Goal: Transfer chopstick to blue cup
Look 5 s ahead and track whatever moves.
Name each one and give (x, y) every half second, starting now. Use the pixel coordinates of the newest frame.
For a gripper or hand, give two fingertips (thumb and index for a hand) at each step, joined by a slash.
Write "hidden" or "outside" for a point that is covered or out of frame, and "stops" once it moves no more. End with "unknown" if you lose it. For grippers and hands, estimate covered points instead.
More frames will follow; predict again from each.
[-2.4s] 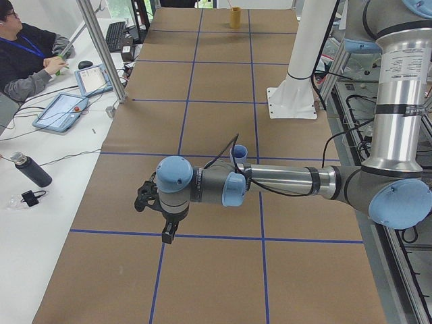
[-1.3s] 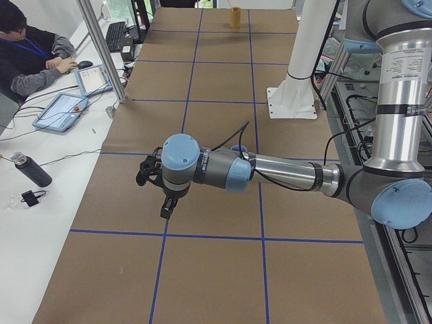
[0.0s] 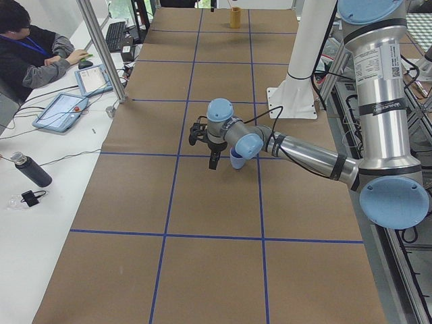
blue cup: (238, 157) (238, 157) (238, 157) (238, 152) (227, 120) (218, 95) stops
hand on the left: (83, 51)/(92, 55) (75, 49)/(79, 55) (65, 54)/(70, 60) (59, 58)/(64, 63) stops
hand on the right: (53, 58)/(45, 62) (65, 53)/(69, 54) (60, 55)/(63, 58) (55, 57)/(58, 61) (53, 56)/(56, 61) (50, 56)/(54, 61) stops
robot's left gripper: (214, 168)/(219, 150) (228, 164)/(233, 148) (233, 167)/(237, 155) (236, 158)/(236, 158) (229, 128)/(229, 127) (218, 95)/(218, 95) (217, 95)/(217, 94) (216, 94)/(216, 90) (200, 98)/(202, 85) (167, 146)/(177, 131) (152, 190)/(167, 173)
robot's right gripper: (212, 14)/(213, 8) (213, 15)/(214, 10) (213, 15)/(214, 10) (213, 15)/(214, 10) (212, 15)/(213, 10) (212, 15)/(213, 10) (212, 16)/(213, 11) (212, 15)/(213, 10) (212, 10)/(212, 5) (219, 1)/outside outside

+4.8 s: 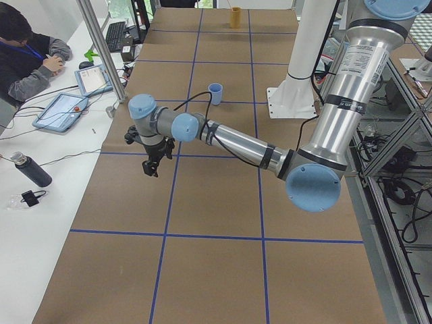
pink chopstick: (232, 10) (232, 10) (232, 10) (231, 9) (230, 8) hidden hidden hidden hidden hidden (204, 46)
robot's left gripper: (156, 177)/(169, 161) (153, 192)/(167, 175) (153, 193)/(168, 176) (154, 193)/(168, 176) (153, 193)/(168, 176) (153, 193)/(168, 176) (155, 193)/(169, 176) (155, 201)/(169, 182) (154, 224)/(166, 201) (156, 230)/(167, 205) (157, 231)/(167, 206)
robot's right gripper: outside outside outside (225, 2)/outside (225, 1)/(226, 0) outside outside outside outside (191, 7)/(192, 6) (194, 33)/(195, 33)

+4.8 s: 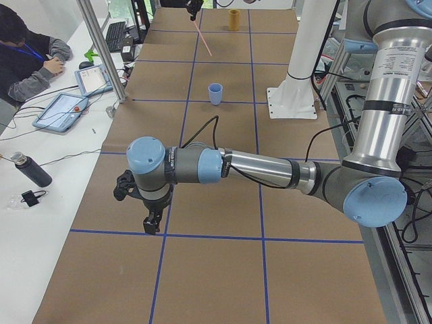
pink chopstick: (203, 38) (206, 54) (210, 70) (213, 77) (214, 81) stops
robot's left gripper: (156, 230)/(167, 205) (158, 232)/(168, 207) (158, 233)/(168, 208) (158, 233)/(168, 208) (158, 234)/(168, 208) (161, 235)/(170, 210) (168, 237)/(176, 211) (177, 242)/(184, 216) (179, 241)/(185, 215) (177, 232)/(181, 206) (178, 229)/(182, 203)
robot's right gripper: (192, 21)/(193, 21) (196, 42)/(197, 42) (202, 55)/(203, 55) (207, 65)/(207, 64) (205, 67)/(210, 64) (191, 52)/(199, 45) (181, 24)/(186, 17) (191, 14)/(192, 6) (212, 12)/(212, 7) (219, 9)/(220, 3) (220, 8)/(220, 3)

